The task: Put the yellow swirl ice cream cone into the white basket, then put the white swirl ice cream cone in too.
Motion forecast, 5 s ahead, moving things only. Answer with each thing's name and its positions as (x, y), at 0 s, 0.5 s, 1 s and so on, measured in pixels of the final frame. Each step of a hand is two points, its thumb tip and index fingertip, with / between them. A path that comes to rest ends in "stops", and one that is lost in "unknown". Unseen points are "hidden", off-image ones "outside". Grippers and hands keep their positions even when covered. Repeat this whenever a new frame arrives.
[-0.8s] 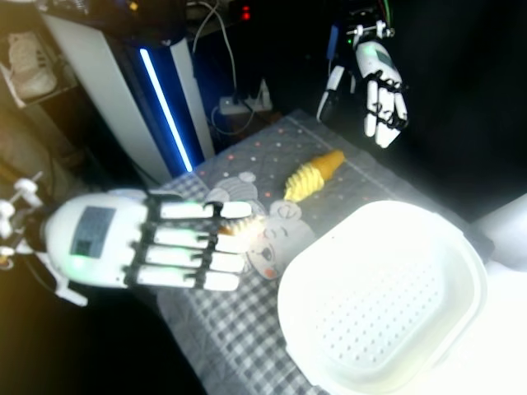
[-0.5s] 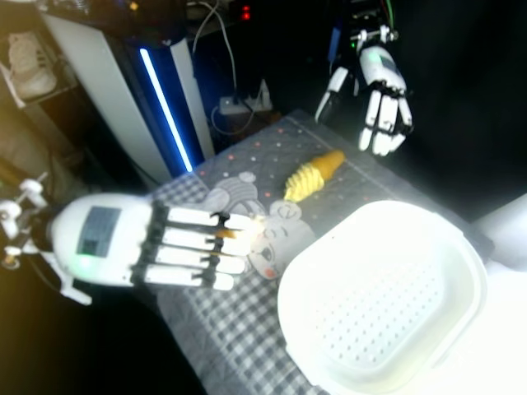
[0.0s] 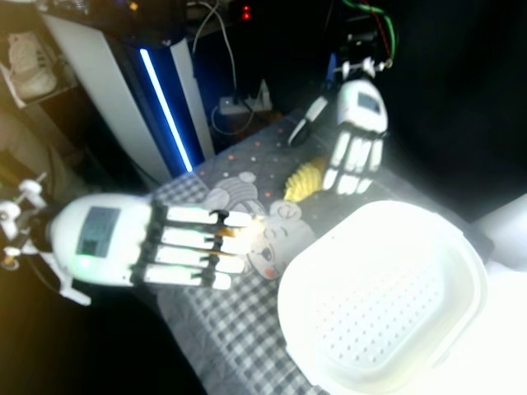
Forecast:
yellow swirl ice cream cone: (314, 176) (308, 173) (318, 167) (368, 181) (409, 218) (409, 236) (409, 255) (408, 266) stops
left robot hand: (181, 210)/(250, 220) (180, 210)/(249, 219) (180, 210)/(250, 219) (188, 211)/(255, 221) (201, 211)/(263, 223) (210, 207)/(264, 214) (219, 202)/(266, 205) (226, 204)/(266, 206) (230, 214)/(266, 224) (242, 227)/(274, 243) (286, 249)/(317, 262)
right robot hand: (291, 145)/(326, 188) (291, 157)/(312, 196) (304, 160)/(322, 195) (343, 175)/(379, 208) (365, 196)/(416, 227) (345, 171)/(394, 198) (325, 146)/(373, 168) (313, 131)/(361, 151) stops

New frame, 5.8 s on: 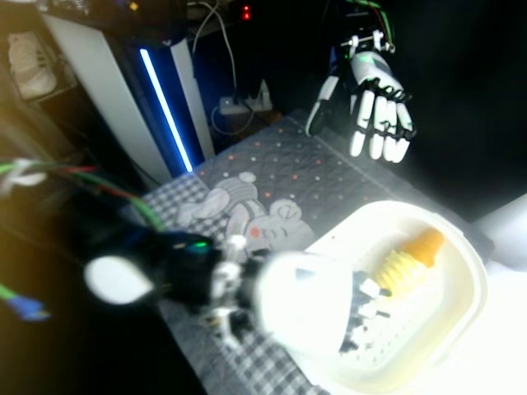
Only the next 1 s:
left robot hand: (356, 284)/(387, 294) (327, 240)/(428, 281) (202, 103)/(317, 74)
right robot hand: (309, 134)/(354, 155) (307, 130)/(355, 149) (308, 67)/(380, 58)

